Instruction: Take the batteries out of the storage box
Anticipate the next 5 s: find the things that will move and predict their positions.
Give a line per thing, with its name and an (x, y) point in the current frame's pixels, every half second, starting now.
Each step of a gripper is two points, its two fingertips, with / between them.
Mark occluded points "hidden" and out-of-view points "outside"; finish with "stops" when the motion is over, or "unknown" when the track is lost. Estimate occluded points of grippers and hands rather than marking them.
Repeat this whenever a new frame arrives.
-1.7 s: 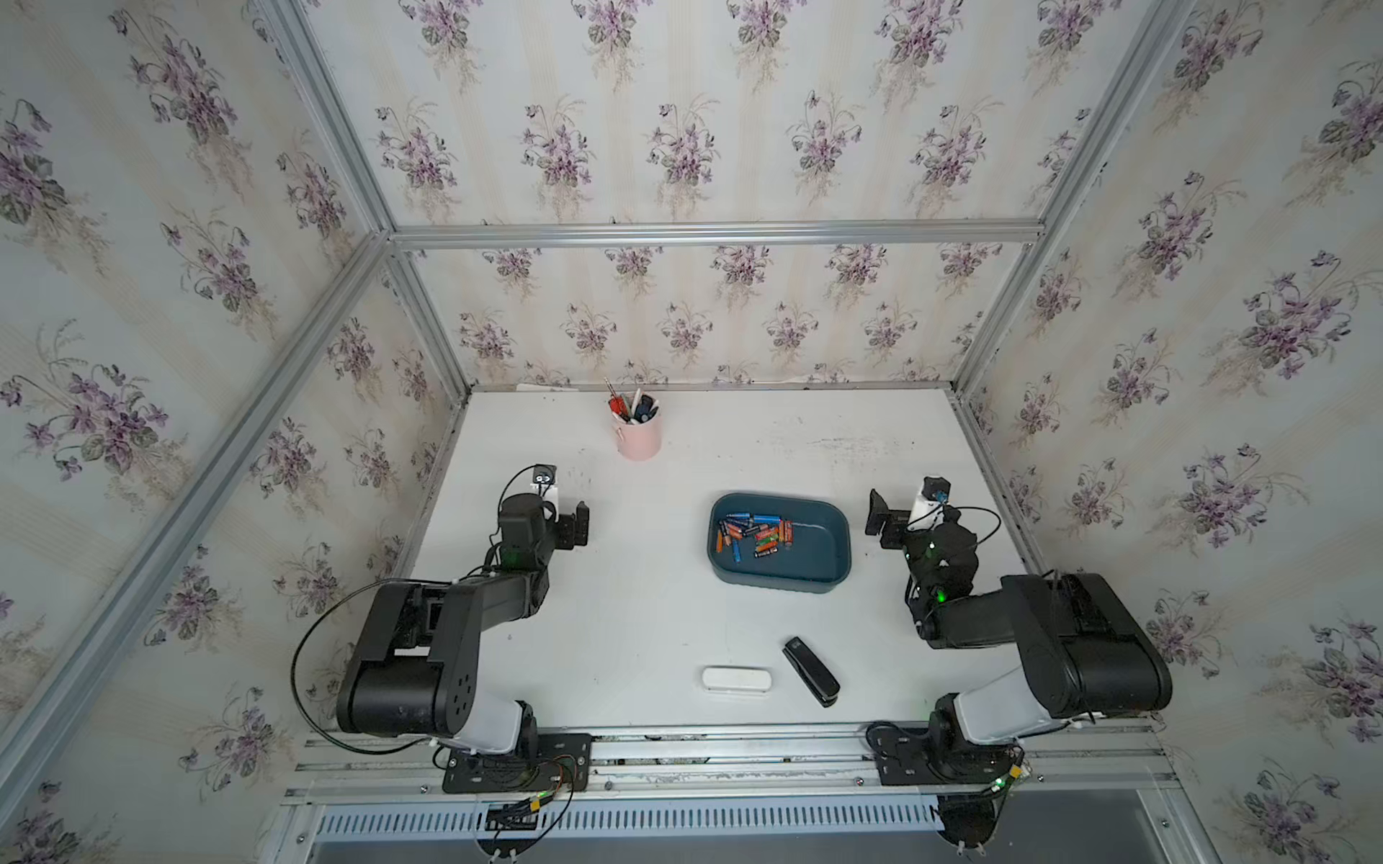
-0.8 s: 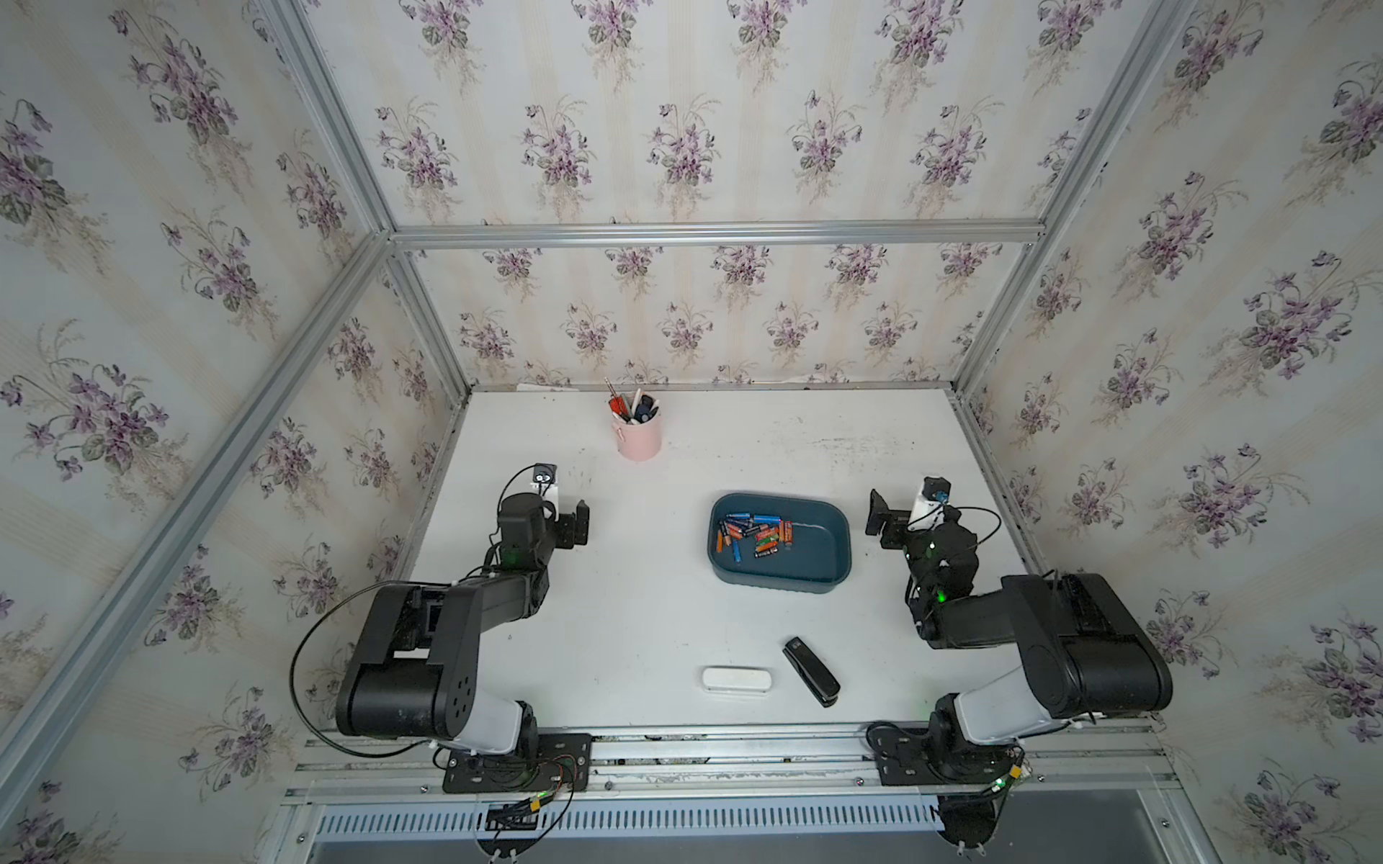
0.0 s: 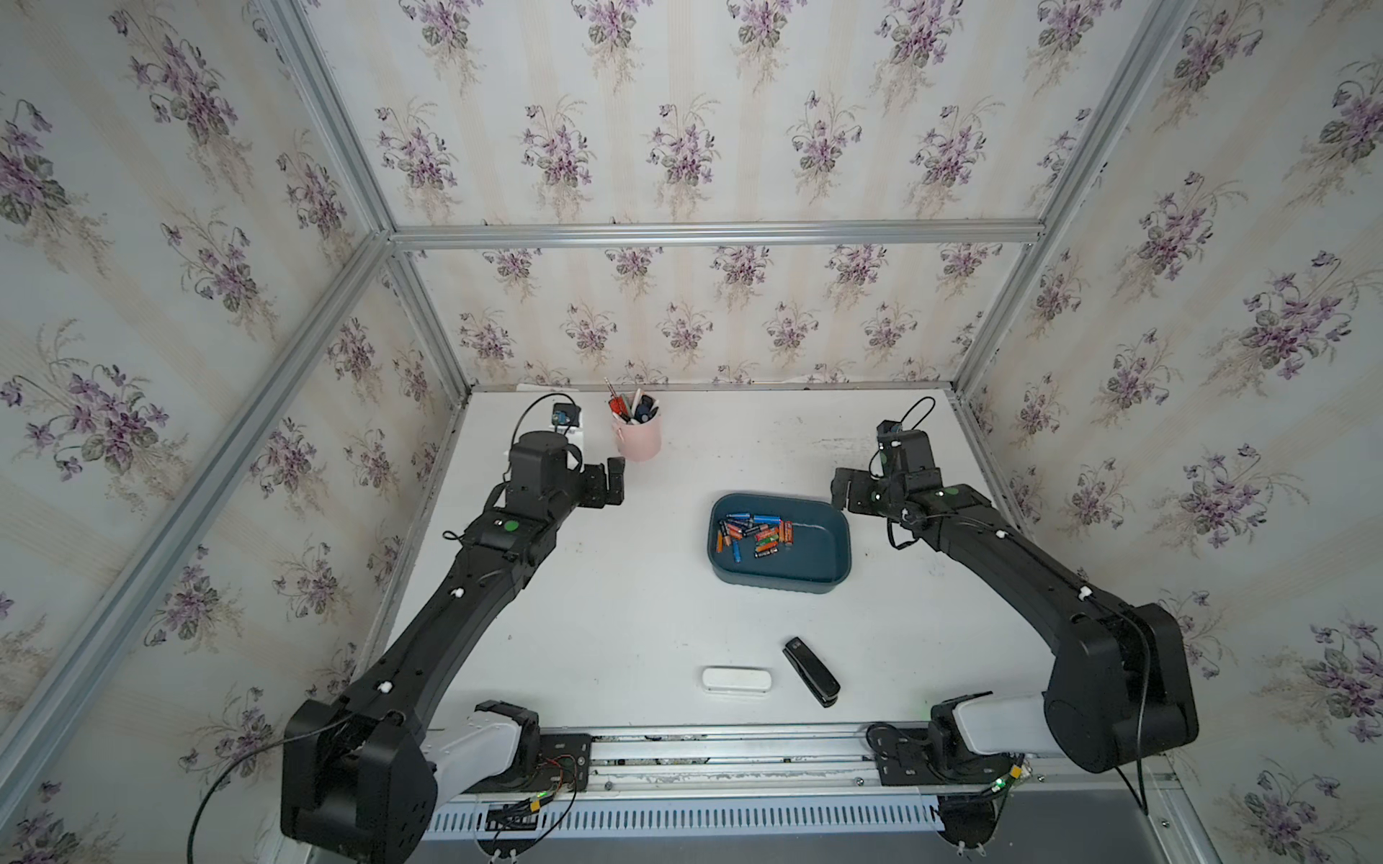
teal storage box: (780, 540) (780, 540) (784, 536) (790, 522) (786, 502) (772, 498) (758, 494) (752, 492) (748, 496) (737, 509) (724, 527)
black battery: (767, 540) (767, 540) (769, 536) (771, 526) (769, 512) (757, 511) (744, 510) (739, 510) (738, 514) (730, 526) (718, 542)
orange battery: (769, 546) (769, 546) (771, 542) (776, 530) (775, 514) (763, 512) (751, 510) (746, 510) (743, 514) (732, 526) (718, 542)
orange battery: (787, 534) (787, 534) (787, 527) (784, 509) (772, 490) (756, 487) (739, 485) (733, 484) (729, 488) (717, 501) (702, 518)
robot's left gripper: (564, 458)/(619, 461) (618, 479)/(668, 488) (627, 484)/(676, 493) (641, 484)/(689, 496) (644, 484)/(692, 496) (653, 481)/(700, 493) (657, 483)/(703, 495) (672, 493)/(717, 506) (661, 510)/(708, 522) (646, 532)/(695, 544) (641, 558)/(692, 570)
robot's right gripper: (834, 484)/(885, 491) (824, 521)/(875, 528) (831, 523)/(883, 526) (817, 480)/(865, 477) (798, 443)/(846, 439) (817, 481)/(868, 486) (779, 471)/(824, 476) (765, 465)/(809, 467) (782, 454)/(829, 457) (777, 464)/(825, 466) (750, 480)/(795, 477)

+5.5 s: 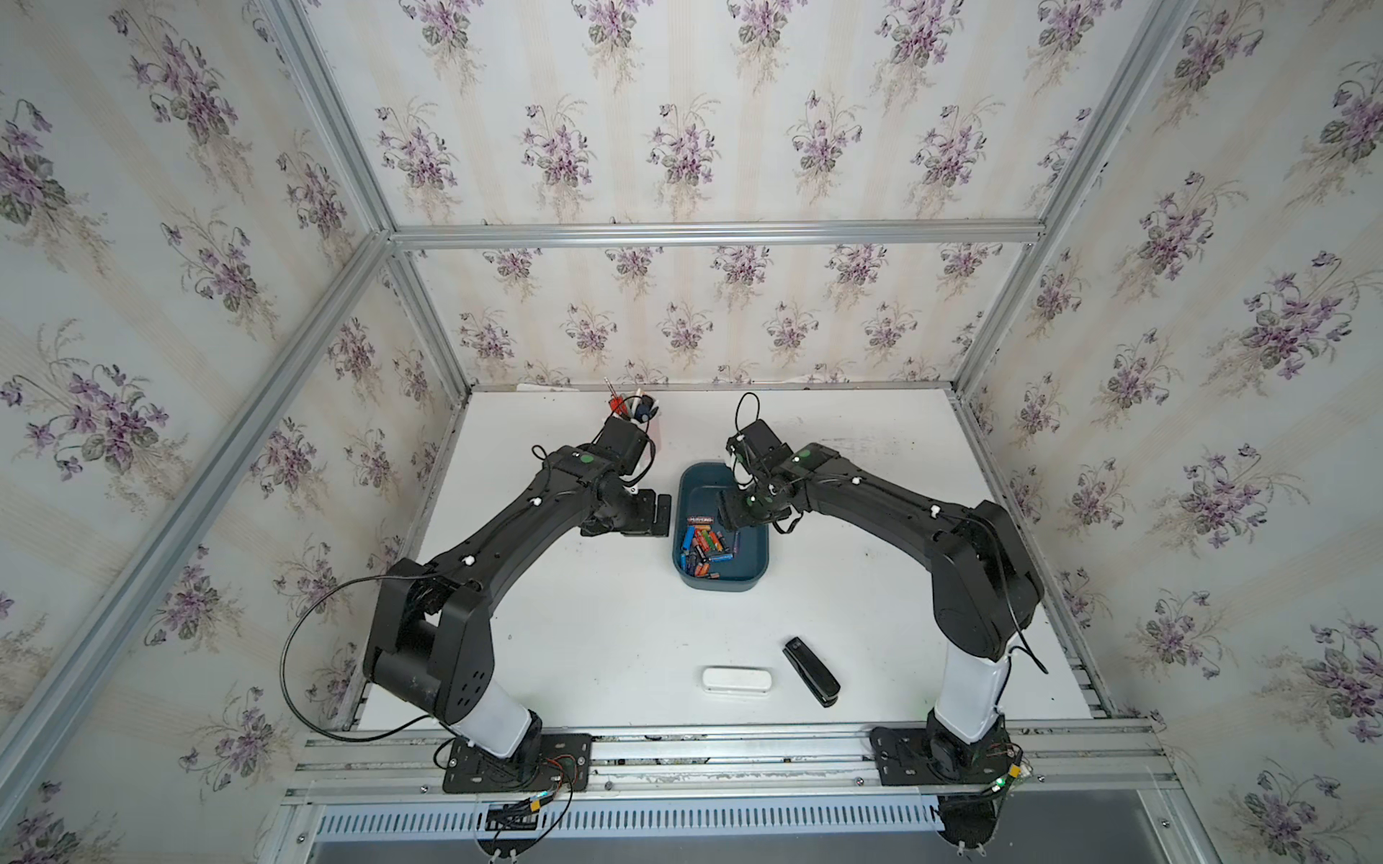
black battery: (715, 540) (715, 540) (715, 538) hidden hidden hidden (802, 525) stops
robot's left gripper: (614, 528)/(667, 528) (608, 537)/(659, 534) (606, 540)/(656, 536) (606, 540)/(656, 536) (605, 537)/(654, 534) (604, 533)/(654, 530) (608, 535)/(657, 532) (608, 535)/(657, 533) (609, 536)/(658, 533) (618, 519)/(668, 521) (655, 507)/(699, 524)
robot's right gripper: (720, 519)/(752, 512) (718, 534)/(733, 530) (717, 539)/(727, 537) (720, 540)/(727, 538) (717, 522)/(722, 521) (761, 494)/(766, 493) (797, 520)/(802, 520) (791, 524)/(796, 524) (787, 523)/(796, 522) (785, 508)/(797, 507) (793, 489)/(807, 489)

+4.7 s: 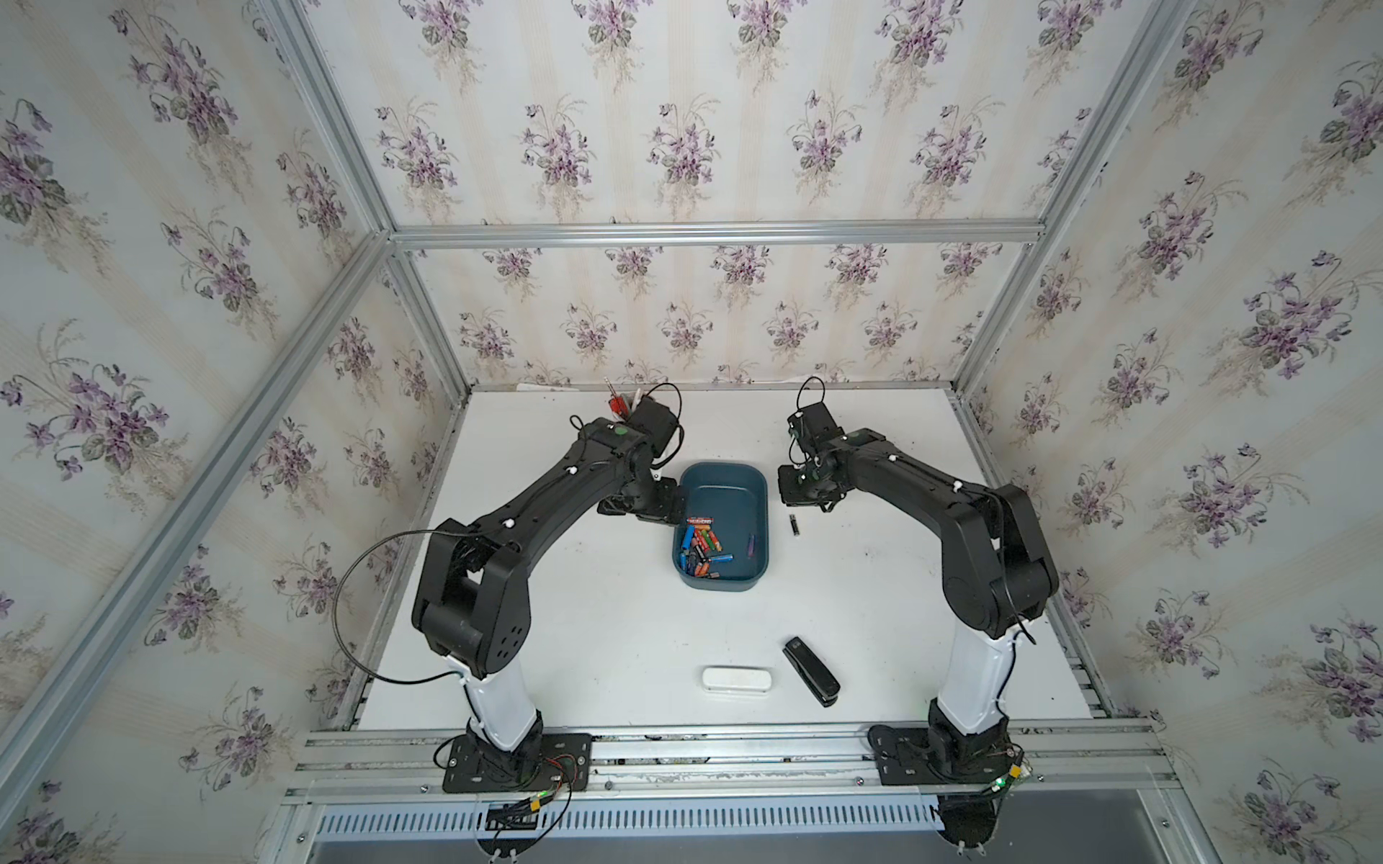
blue battery: (689, 538) (689, 538) (689, 538) (689, 538) (689, 538) (693, 535) (685, 522) (661, 521) (649, 532) (653, 540) (653, 542)
orange battery: (713, 542) (713, 542) (713, 542) (713, 542) (715, 542) (733, 535) (745, 531) stops
robot's left gripper: (627, 512)/(677, 520) (673, 508)/(706, 524) (683, 520)/(700, 530) (683, 529)/(698, 539) (686, 532)/(700, 541) (697, 541)/(706, 545) (700, 521)/(707, 524) (646, 520)/(654, 521) (650, 530)/(657, 530) (652, 539)/(660, 539) (650, 540)/(664, 540)
robot's right gripper: (784, 498)/(798, 497) (801, 490)/(814, 490) stops

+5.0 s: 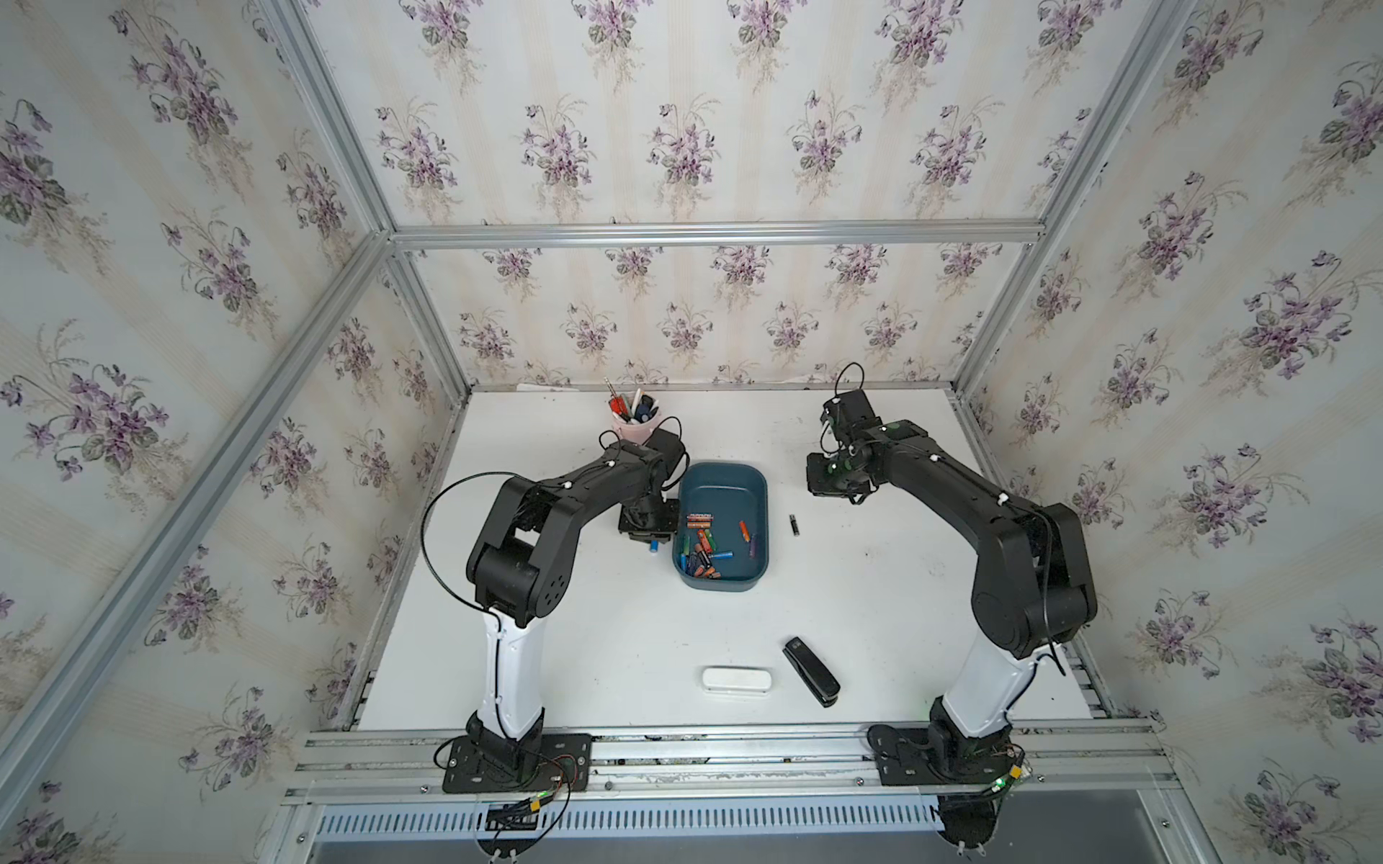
orange battery: (746, 531) (746, 531) (746, 531) (746, 531) (746, 531) (746, 531) (746, 534) (747, 533) (749, 514) (790, 490) (810, 519)
robot's left gripper: (650, 540)/(664, 541) (652, 536)/(664, 536) (653, 538)/(664, 538) (651, 522)/(666, 522) (632, 522)/(648, 521) stops
robot's right gripper: (809, 486)/(822, 487) (809, 487)/(822, 488) (809, 487)/(822, 488) (783, 484)/(796, 483) (732, 507)/(745, 504) (736, 521)/(749, 517) (737, 531)/(748, 527) (735, 534)/(742, 531) (732, 508)/(737, 507) (793, 484)/(799, 483) (804, 515)/(810, 515)

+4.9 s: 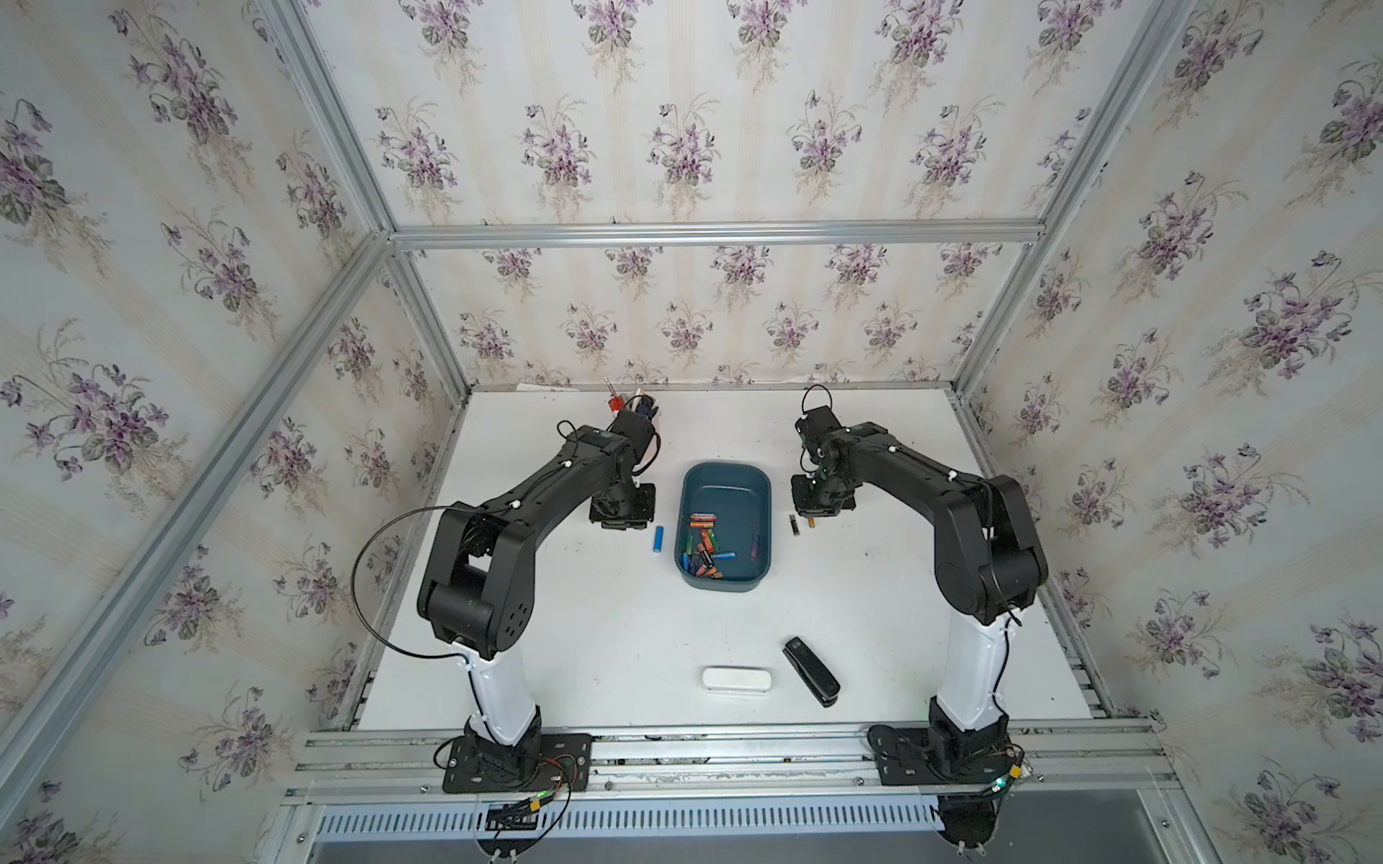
robot's left gripper: (625, 527)/(641, 527) (625, 527)/(641, 527) (626, 527)/(642, 526) (637, 511)/(654, 512) (682, 499)/(705, 508) (695, 508)/(717, 519) (701, 509)/(722, 522) (705, 514)/(722, 524) (711, 519)/(717, 523) (710, 498)/(716, 501) (689, 494)/(703, 497)

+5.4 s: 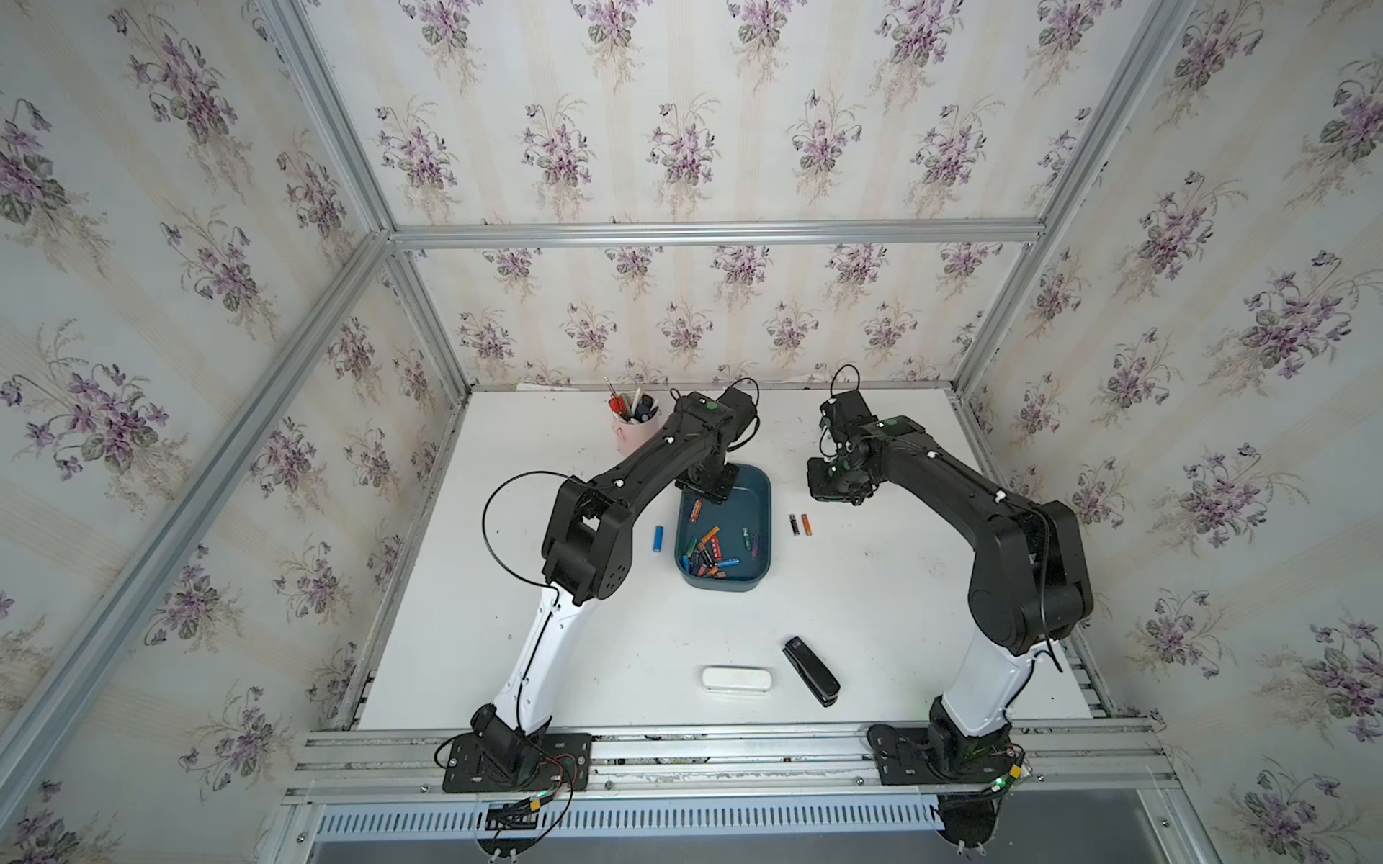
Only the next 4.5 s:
robot's left gripper: (693, 492)/(713, 500) (688, 496)/(707, 506) (691, 509)/(709, 519) (704, 518)/(713, 523) (703, 506)/(716, 513) (694, 499)/(714, 511) (698, 500)/(712, 508) (705, 507)/(713, 510) (709, 502)/(715, 504) (679, 488)/(686, 490)

